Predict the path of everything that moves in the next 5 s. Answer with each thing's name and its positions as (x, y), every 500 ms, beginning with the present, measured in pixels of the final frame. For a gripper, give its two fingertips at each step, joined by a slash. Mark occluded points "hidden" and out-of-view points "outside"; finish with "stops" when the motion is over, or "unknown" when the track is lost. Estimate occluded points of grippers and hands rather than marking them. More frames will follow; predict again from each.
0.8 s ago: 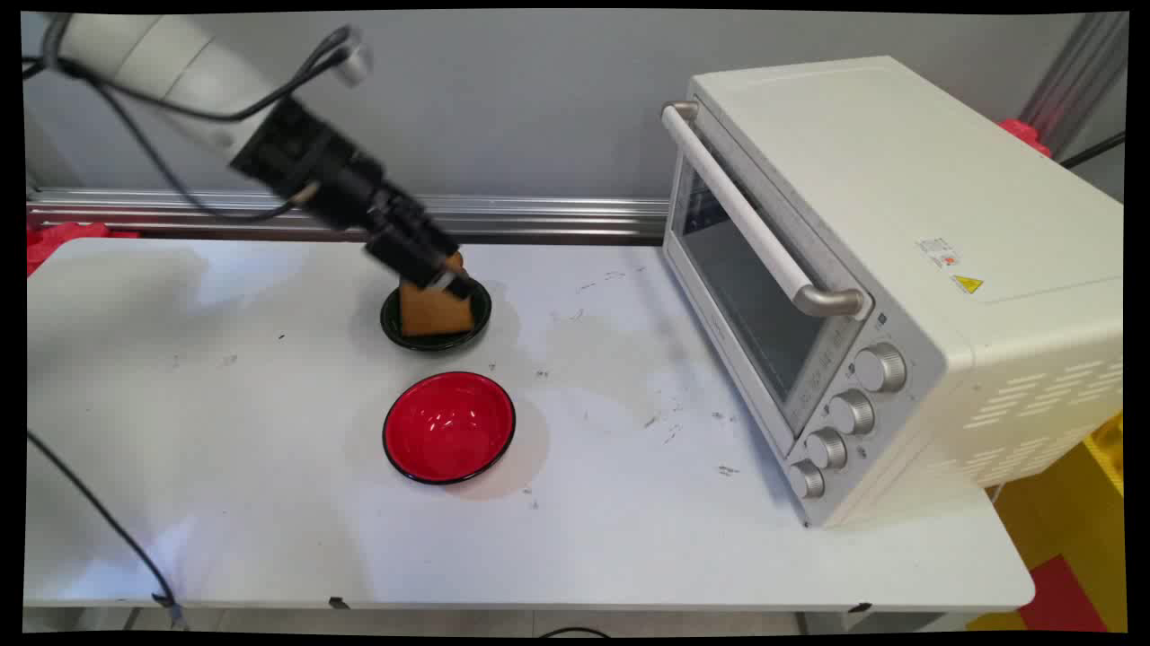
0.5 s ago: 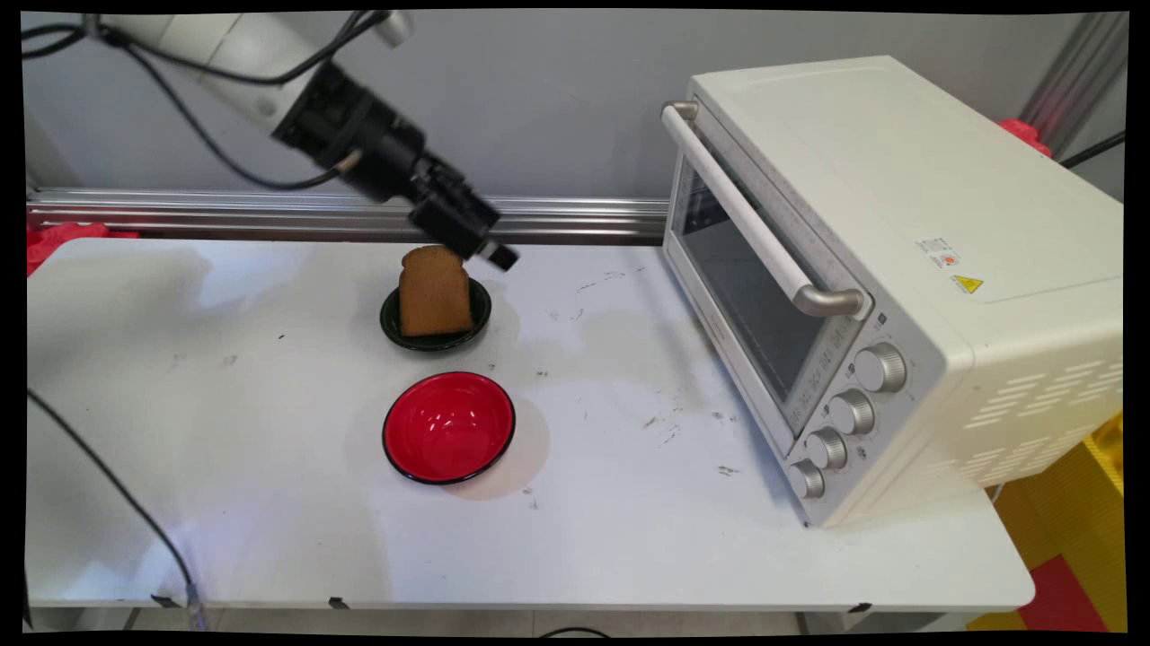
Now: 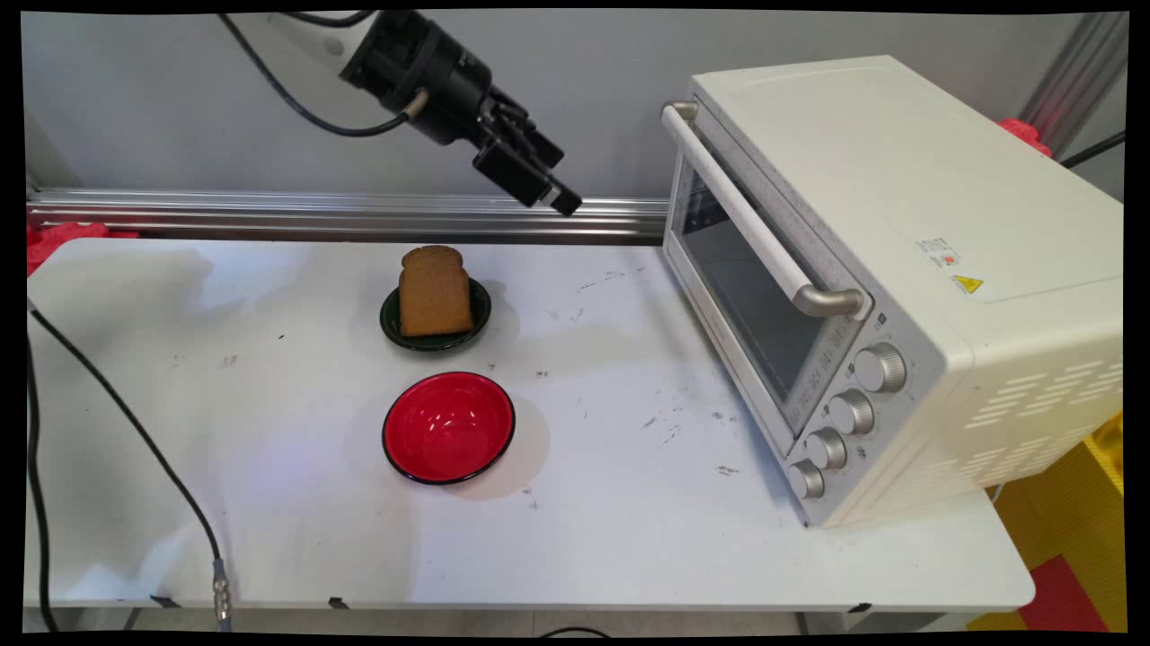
black robot gripper: (573, 208)/(559, 160) (610, 187)/(595, 143) (646, 166)/(632, 126) (678, 148)/(663, 113) (687, 144)/(675, 116) (697, 139)/(686, 118) (719, 145)/(708, 128) (741, 156)/(730, 141) (752, 170)/(741, 154) (756, 182)/(745, 164) (759, 188)/(747, 170)

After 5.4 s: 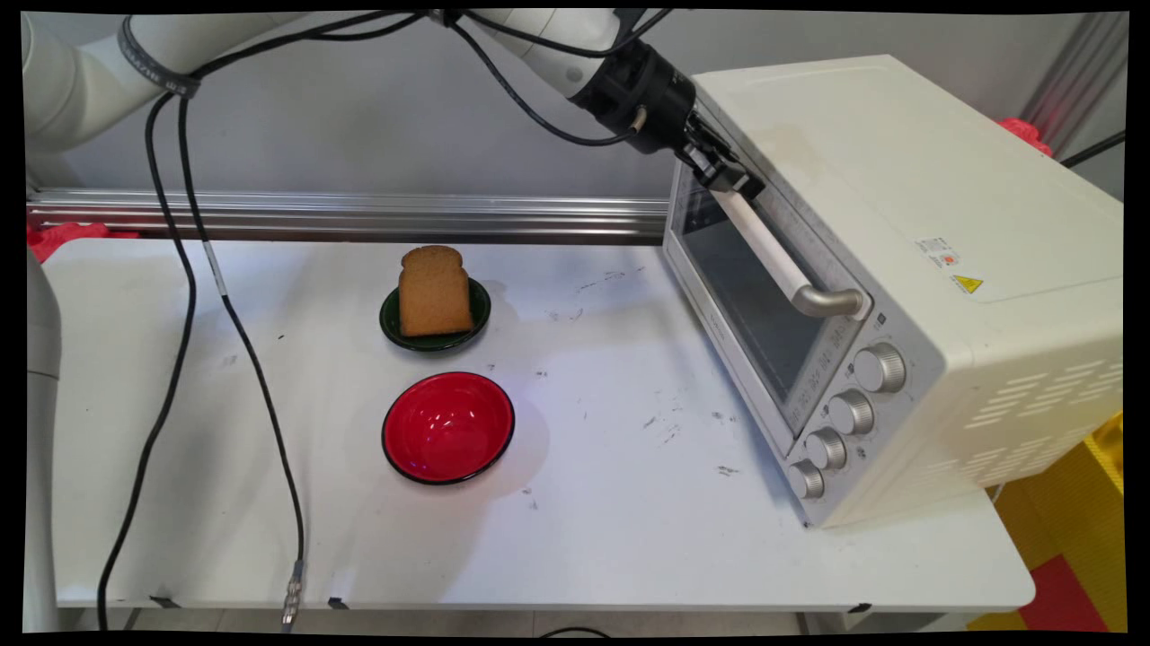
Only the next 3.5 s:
oven door with handle: (753, 267) (740, 272) (716, 282) (688, 295) (669, 307) (658, 318) (647, 328) (638, 337)
black robot gripper: (755, 194)/(744, 176) (735, 208)/(724, 189) (694, 229)/(684, 210) (646, 254)/(637, 234) (613, 277)/(606, 256) (595, 296)/(588, 275) (579, 315)/(572, 293) (564, 332)/(557, 310)

